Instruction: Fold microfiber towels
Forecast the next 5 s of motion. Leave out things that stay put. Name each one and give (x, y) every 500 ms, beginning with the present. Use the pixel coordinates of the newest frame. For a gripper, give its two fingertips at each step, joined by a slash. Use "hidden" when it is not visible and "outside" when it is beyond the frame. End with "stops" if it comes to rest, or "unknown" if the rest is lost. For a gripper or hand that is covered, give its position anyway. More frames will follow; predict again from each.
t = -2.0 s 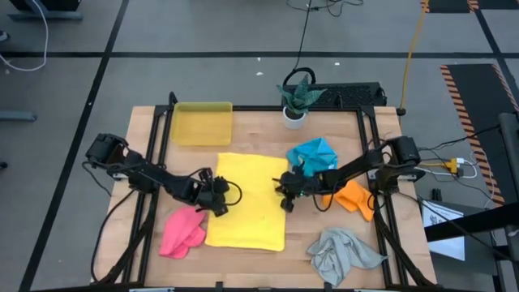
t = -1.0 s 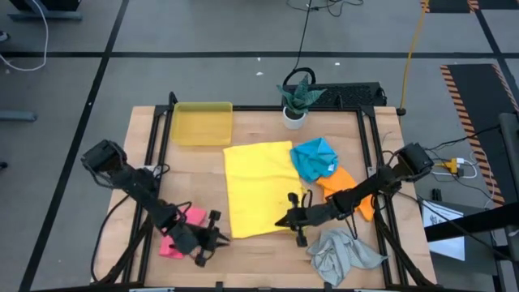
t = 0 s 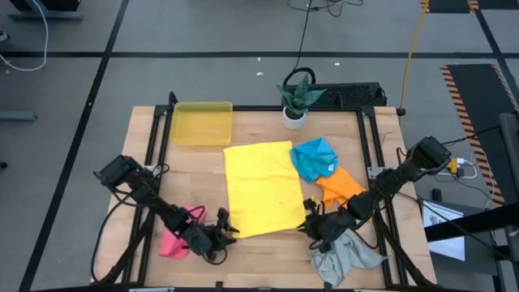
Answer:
yellow microfiber towel: (264, 189) (264, 189) (262, 186) (260, 184) (260, 185) (260, 199) (261, 207) (262, 199) (263, 195) stops
robot's left gripper: (239, 231)/(236, 240) (238, 236)/(238, 237) (235, 218)/(235, 219) (232, 216)/(232, 217) (231, 217)/(231, 217) (221, 252)/(221, 252) (226, 216)/(226, 217) (231, 179)/(231, 180) (232, 176)/(233, 177) (231, 174)/(232, 175) (231, 172)/(231, 172)
robot's right gripper: (298, 230)/(298, 229) (302, 238)/(300, 234) (303, 232)/(299, 222) (298, 234)/(295, 226) (297, 225)/(297, 222) (294, 254)/(294, 254) (288, 223)/(288, 223) (296, 188)/(296, 188) (294, 177)/(294, 177) (294, 174)/(295, 172) (293, 168)/(293, 168)

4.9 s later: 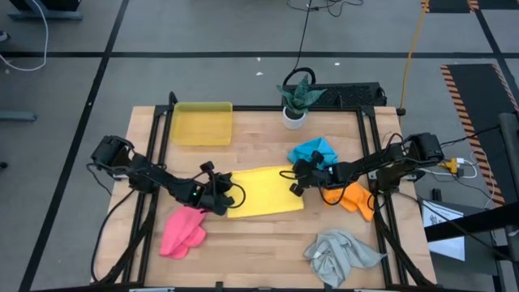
yellow microfiber towel: (264, 191) (264, 191) (264, 191) (263, 191) (260, 191) (256, 195) (253, 198) (252, 199) (259, 193) (262, 192) (257, 205)
robot's left gripper: (231, 173)/(231, 173) (230, 173)/(231, 174) (220, 163)/(224, 168) (230, 168)/(233, 174) (224, 166)/(227, 172) (227, 177)/(229, 183) (223, 203)/(225, 209) (231, 189)/(233, 195) (222, 197)/(224, 204) (238, 190)/(240, 197) (236, 217)/(236, 224)
robot's right gripper: (292, 169)/(293, 168) (289, 169)/(291, 165) (291, 162)/(295, 157) (288, 168)/(288, 167) (295, 170)/(295, 170) (289, 190)/(289, 190) (291, 179)/(291, 179) (284, 193)/(284, 193) (288, 180)/(288, 180) (286, 183)/(286, 183) (287, 170)/(287, 170)

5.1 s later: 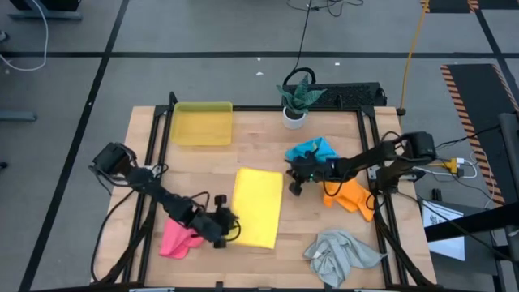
yellow microfiber towel: (255, 208) (255, 208) (260, 201) (262, 199) (266, 197) (268, 196) (264, 191) (264, 190) (265, 193) stops
robot's left gripper: (240, 217)/(240, 225) (247, 184)/(249, 191) (232, 173)/(235, 178) (247, 176)/(250, 182) (239, 164)/(242, 169) (251, 165)/(254, 171) (239, 159)/(243, 165) (247, 159)/(251, 165) (243, 159)/(246, 164) (253, 172)/(254, 179) (245, 164)/(248, 170)
robot's right gripper: (285, 173)/(285, 173) (274, 198)/(274, 198) (282, 175)/(282, 175) (275, 180)/(275, 180) (280, 191)/(280, 191) (278, 179)/(278, 179) (282, 175)/(282, 175) (279, 212)/(279, 212) (284, 225)/(284, 225) stops

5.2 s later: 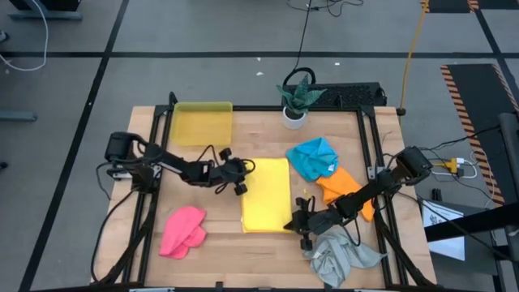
robot's left gripper: (247, 164)/(250, 170) (250, 207)/(249, 214) (248, 227)/(243, 236) (252, 221)/(247, 229) (247, 218)/(247, 219) (248, 225)/(247, 229) (255, 230)/(250, 239) (251, 222)/(251, 222) (250, 217)/(250, 218) (249, 205)/(249, 206) (249, 203)/(249, 204)
robot's right gripper: (284, 228)/(284, 228) (281, 230)/(281, 229) (281, 231)/(280, 227) (289, 234)/(288, 230) (292, 235)/(289, 226) (296, 234)/(292, 222) (296, 233)/(292, 222) (291, 234)/(287, 223) (290, 231)/(286, 224) (287, 230)/(284, 222) (280, 225)/(278, 215)

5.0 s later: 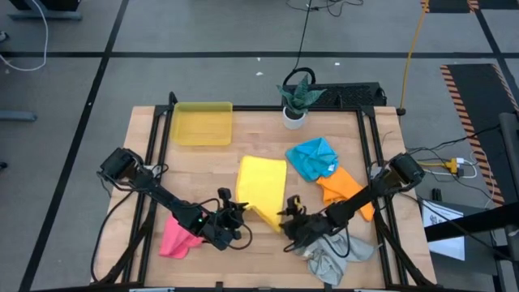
yellow microfiber towel: (262, 191) (262, 190) (262, 190) (263, 193) (261, 207) (258, 210) (258, 208) (259, 198) (259, 193) stops
robot's left gripper: (249, 203)/(249, 204) (248, 203)/(248, 204) (247, 201)/(247, 202) (247, 202)/(247, 203) (239, 224)/(239, 226) (237, 220)/(237, 221) (242, 204)/(242, 205) (245, 190)/(246, 190) (248, 183)/(248, 184) (247, 187)/(247, 188) (244, 201)/(245, 202)
robot's right gripper: (280, 225)/(278, 215) (284, 226)/(282, 216) (278, 237)/(277, 225) (273, 225)/(273, 223) (279, 240)/(279, 240) (280, 240)/(279, 231) (277, 244)/(276, 233) (270, 239)/(270, 225) (258, 237)/(259, 222) (257, 226)/(258, 218) (270, 205)/(270, 205)

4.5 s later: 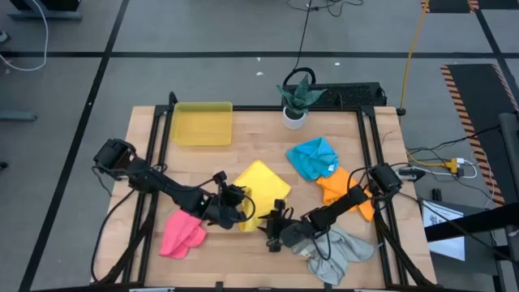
yellow microfiber towel: (259, 194) (261, 191) (263, 193) (265, 195) (265, 195) (265, 195) (265, 194) (259, 201) (257, 202) (256, 204) (256, 208)
robot's left gripper: (247, 187)/(247, 188) (244, 201)/(245, 202) (244, 204)/(244, 204) (245, 201)/(246, 201) (246, 200)/(246, 201) (246, 196)/(247, 197) (245, 198)/(246, 200) (239, 220)/(239, 220) (238, 219)/(239, 221) (238, 218)/(238, 220) (232, 228)/(232, 230)
robot's right gripper: (257, 226)/(258, 218) (270, 205)/(270, 205) (282, 212)/(282, 208) (279, 233)/(277, 222) (267, 238)/(265, 228) (262, 232)/(261, 225) (267, 227)/(267, 226) (272, 235)/(271, 234) (278, 246)/(274, 238) (273, 239)/(272, 237) (274, 243)/(274, 243)

